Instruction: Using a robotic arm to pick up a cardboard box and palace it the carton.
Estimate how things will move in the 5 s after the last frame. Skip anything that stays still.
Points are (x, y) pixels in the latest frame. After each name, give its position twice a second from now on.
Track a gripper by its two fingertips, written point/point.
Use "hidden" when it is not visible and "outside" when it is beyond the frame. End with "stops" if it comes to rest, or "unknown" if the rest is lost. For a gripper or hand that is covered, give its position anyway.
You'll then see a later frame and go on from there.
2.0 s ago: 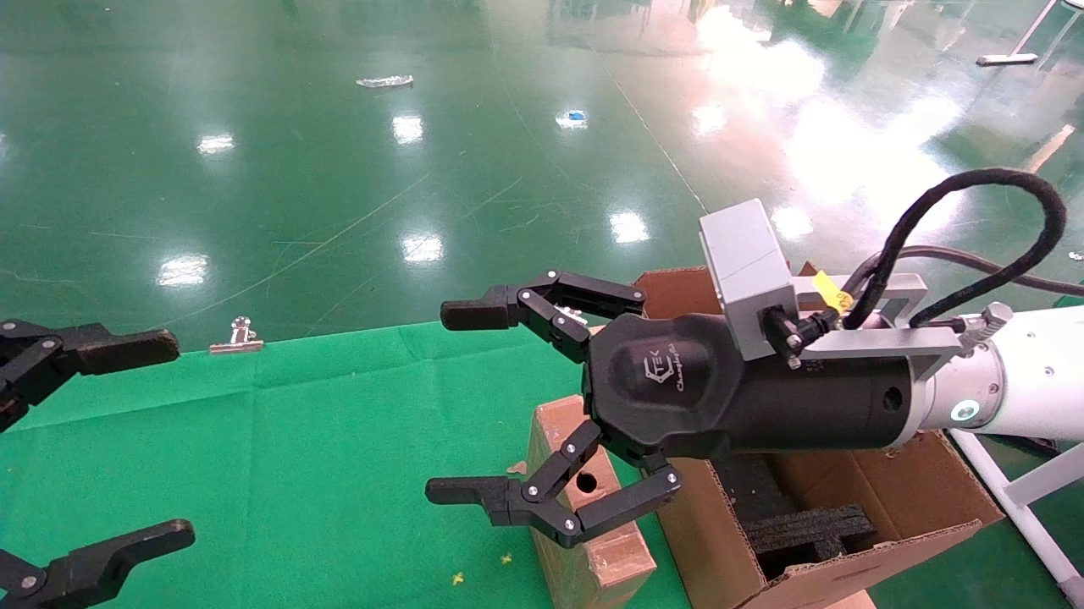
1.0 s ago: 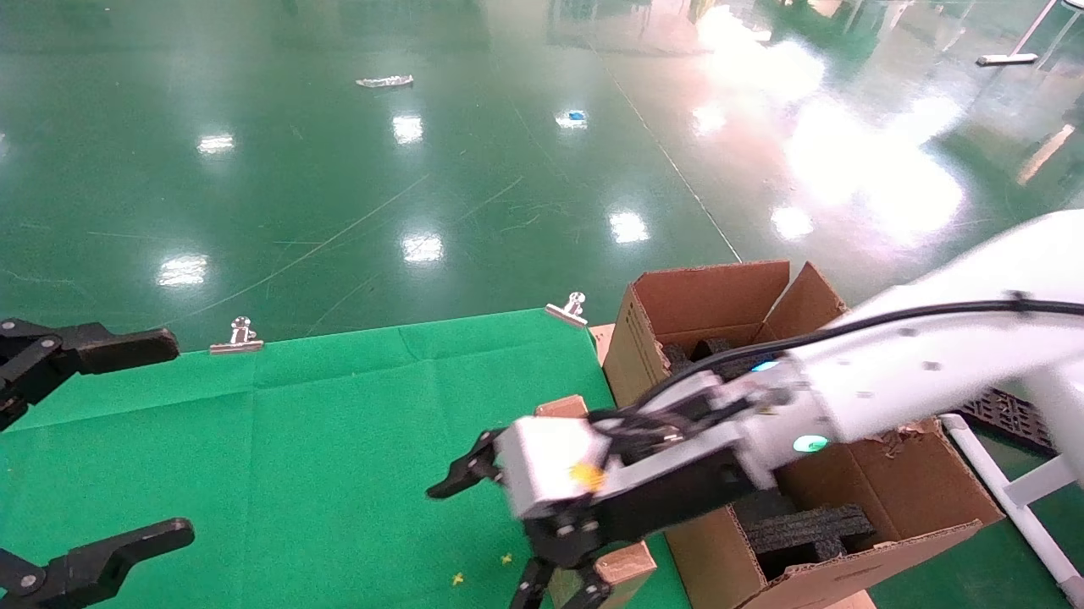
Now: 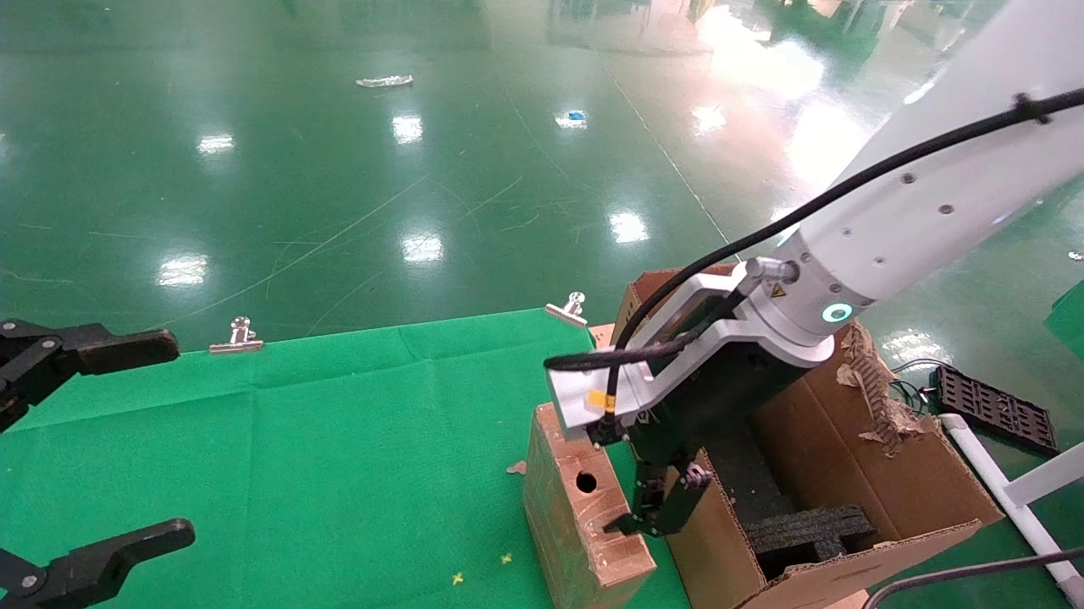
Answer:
small brown cardboard box: (581, 511) (581, 511) (581, 511) (581, 511) (586, 509) (596, 506) (597, 486) (655, 415) (813, 306) (849, 369) (838, 416)
robot's right gripper: (575, 526)/(545, 436) (618, 541)/(584, 455) (607, 540)/(590, 452) (556, 501)/(595, 437) (555, 532)/(598, 471) (569, 539)/(607, 481) (579, 528)/(605, 488) (575, 386)/(586, 372) (760, 250)/(771, 243) (835, 359)/(847, 355) (828, 402)/(840, 398)

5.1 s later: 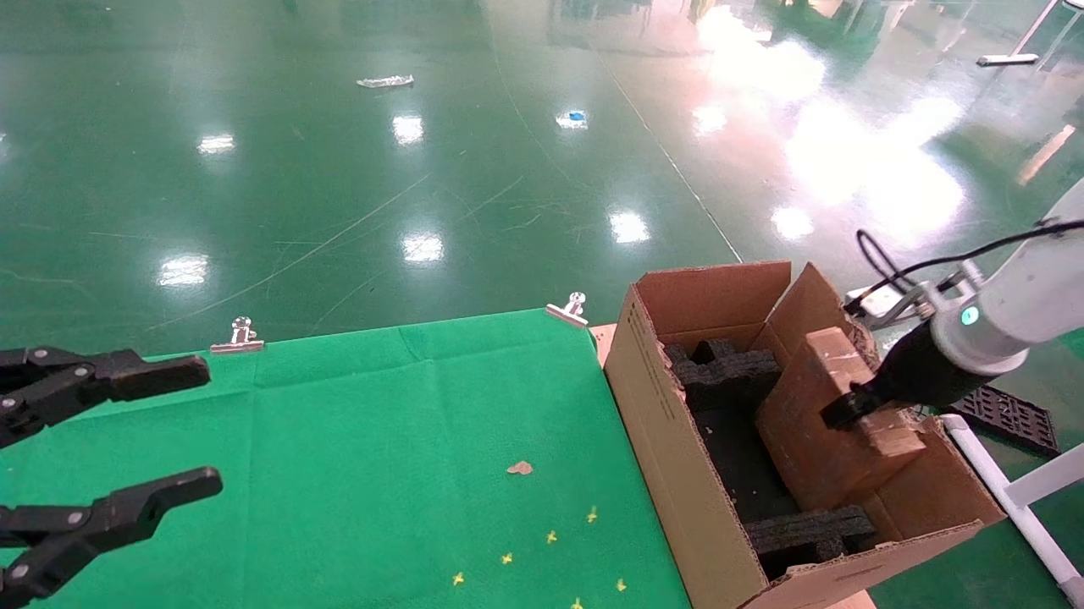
small brown cardboard box: (835, 423) (818, 436) (818, 438) (805, 450) (779, 472) stops
robot's right gripper: (822, 409)/(834, 406) (802, 437)/(812, 434) (811, 435)/(823, 431) (804, 427)/(830, 419) (790, 335)/(835, 321) (800, 228)/(852, 201) (694, 260)/(734, 226) (568, 311)/(598, 265) (476, 365)/(499, 293) (422, 439)/(437, 317) (414, 491)/(425, 333)

